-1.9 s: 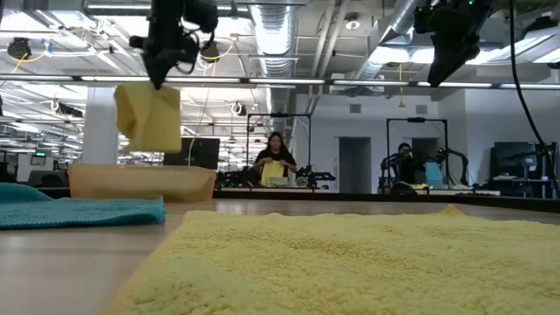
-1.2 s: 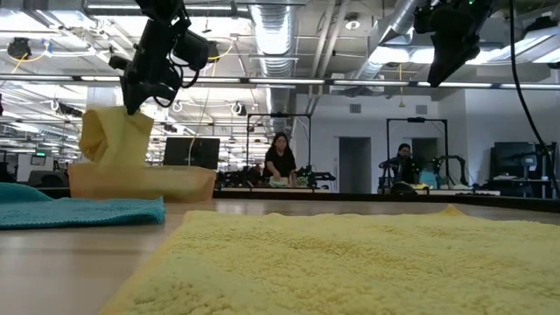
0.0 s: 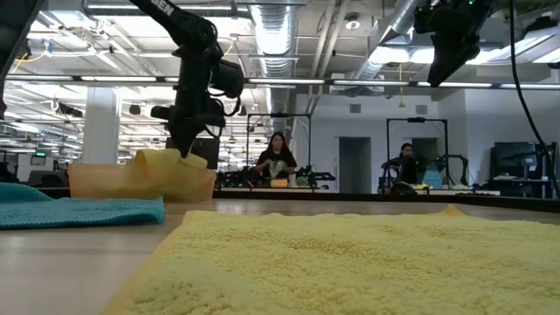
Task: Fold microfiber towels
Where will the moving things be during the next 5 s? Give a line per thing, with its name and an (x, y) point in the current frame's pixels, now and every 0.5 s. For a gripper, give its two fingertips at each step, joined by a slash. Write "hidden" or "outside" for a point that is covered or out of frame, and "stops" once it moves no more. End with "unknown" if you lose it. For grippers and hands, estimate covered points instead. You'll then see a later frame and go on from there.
yellow microfiber towel: (352, 264) (352, 264) (352, 264) (352, 264) (352, 264) (352, 264) (352, 264) (352, 264) (352, 264) (357, 262) (376, 252)
robot's left gripper: (180, 157)/(180, 157) (182, 158)/(191, 159) (177, 147)/(186, 150) (161, 175)/(171, 179) (173, 134)/(183, 137) (196, 100)/(202, 89) (176, 139)/(185, 120) (183, 140)/(192, 119) (183, 140)/(192, 119) (187, 142)/(195, 122) (228, 157)/(232, 140)
robot's right gripper: (430, 83)/(433, 87) (430, 83)/(433, 87) (430, 83)/(433, 87) (430, 83)/(433, 87) (430, 83)/(433, 87) (447, 74)/(440, 88) (449, 109)/(438, 130) (452, 191)/(441, 204) (461, 213)/(449, 221) (434, 204)/(434, 204) (397, 153)/(397, 153)

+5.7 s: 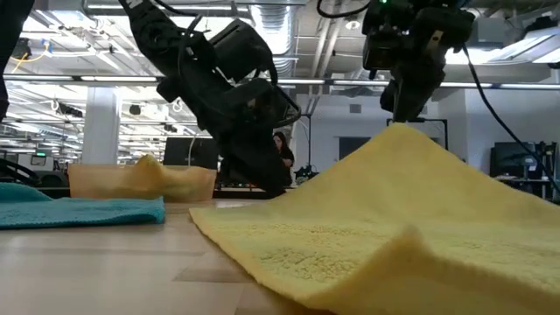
yellow microfiber towel: (402, 237) (402, 238) (397, 237) (408, 234) (415, 232) (417, 229) (420, 227) (423, 224) (408, 219) (382, 213) (355, 207)
robot's left gripper: (284, 195)/(289, 185) (284, 217)/(288, 207) (243, 220)/(244, 201) (215, 226)/(218, 206) (237, 212)/(237, 211) (238, 210)/(238, 209) (244, 218)/(250, 205) (263, 212)/(270, 201) (266, 189)/(266, 189) (237, 171)/(237, 171) (217, 165)/(217, 165)
robot's right gripper: (398, 122)/(398, 122) (401, 125)/(401, 125) (412, 131)/(412, 131) (424, 140)/(423, 140) (424, 141)/(424, 141) (423, 141)/(423, 141) (423, 141)/(423, 141) (423, 141)/(423, 141) (423, 143)/(422, 143) (451, 132)/(450, 133) (521, 133)/(519, 134)

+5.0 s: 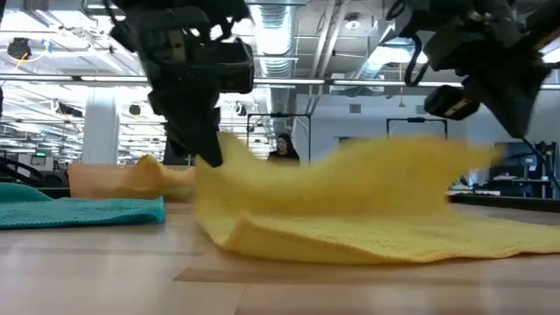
yellow microfiber towel: (355, 207) (319, 219) (320, 211) (326, 205) (329, 204) (331, 199) (327, 191) (299, 182) (299, 179) (297, 173) (308, 194)
robot's left gripper: (217, 165)/(217, 165) (202, 161)/(202, 161) (236, 139)/(236, 139) (294, 76)/(294, 76) (299, 65)/(299, 65) (297, 66)/(297, 66) (286, 43)/(286, 43) (246, 57)/(246, 57) (236, 66)/(236, 66) (195, 78)/(195, 78) (178, 125)/(178, 125)
robot's right gripper: (521, 133)/(519, 134) (535, 125)/(533, 126) (435, 102)/(423, 112) (366, 108)/(350, 128) (353, 135)/(343, 148) (359, 157)/(350, 167) (386, 183)/(377, 187) (432, 209)/(421, 209) (455, 215)/(453, 214) (479, 181)/(478, 181) (512, 179)/(511, 179)

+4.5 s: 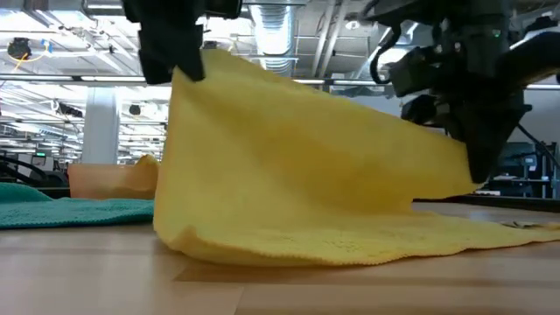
yellow microfiber towel: (297, 173) (308, 194) (319, 215) (328, 232) (328, 232) (328, 232) (330, 230) (321, 228) (327, 212) (329, 208) (330, 208)
robot's left gripper: (195, 78)/(195, 78) (178, 125)/(178, 125) (182, 140)/(182, 138) (194, 150)/(177, 88) (177, 129)/(169, 90) (184, 62)/(184, 33) (185, 58)/(185, 30) (182, 60)/(183, 32) (184, 65)/(185, 39) (196, 88)/(208, 70) (205, 149)/(221, 136)
robot's right gripper: (479, 181)/(478, 181) (512, 179)/(511, 179) (543, 177)/(532, 178) (547, 167)/(505, 174) (415, 140)/(389, 149) (425, 184)/(397, 188) (409, 212)/(389, 212) (374, 220)/(362, 217) (355, 211)/(352, 207) (361, 157)/(358, 157) (376, 69)/(370, 76)

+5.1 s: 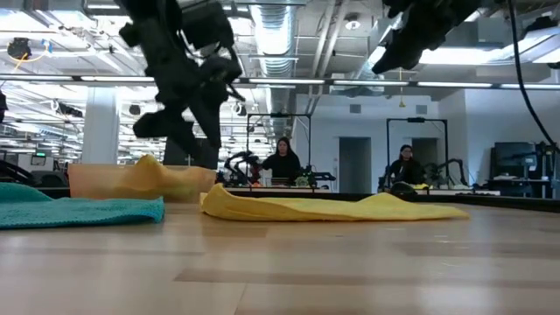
yellow microfiber towel: (331, 208) (331, 208) (331, 208) (331, 205) (342, 200) (366, 197) (384, 194) (398, 187) (403, 181) (408, 178) (411, 176)
robot's left gripper: (201, 159)/(217, 148) (196, 192)/(213, 181) (207, 213)/(223, 200) (211, 204)/(212, 203) (286, 142)/(286, 142) (341, 156)/(341, 156) (371, 147)/(371, 147) (377, 137)/(377, 137) (388, 121)/(388, 121) (391, 118)/(391, 118) (398, 106)/(398, 106)
robot's right gripper: (380, 64)/(373, 72) (391, 75)/(384, 81) (393, 78)/(386, 84) (394, 75)/(388, 81) (409, 88)/(403, 93) (412, 92)/(406, 97) (414, 93)/(407, 98) (432, 103)/(424, 107) (449, 117)/(440, 121) (450, 96)/(442, 101) (451, 90)/(444, 96)

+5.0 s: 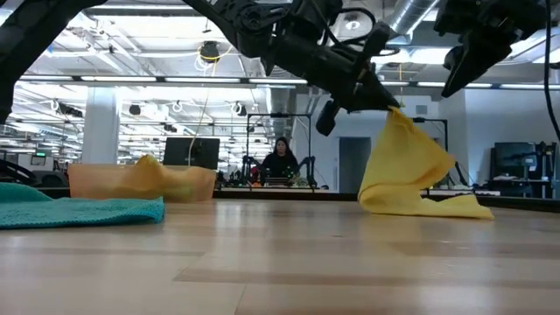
yellow microfiber towel: (411, 176) (418, 181) (421, 185) (423, 193) (423, 204) (423, 204) (426, 204) (431, 204) (436, 205) (369, 180) (327, 157)
robot's left gripper: (398, 106)/(398, 106) (425, 114)/(425, 114) (429, 129)/(429, 128) (424, 134)/(435, 123) (400, 154)/(410, 138) (348, 190)/(361, 180) (367, 213)/(381, 201) (380, 211)/(393, 200) (381, 200)/(381, 200) (346, 148)/(346, 148) (313, 111)/(313, 111)

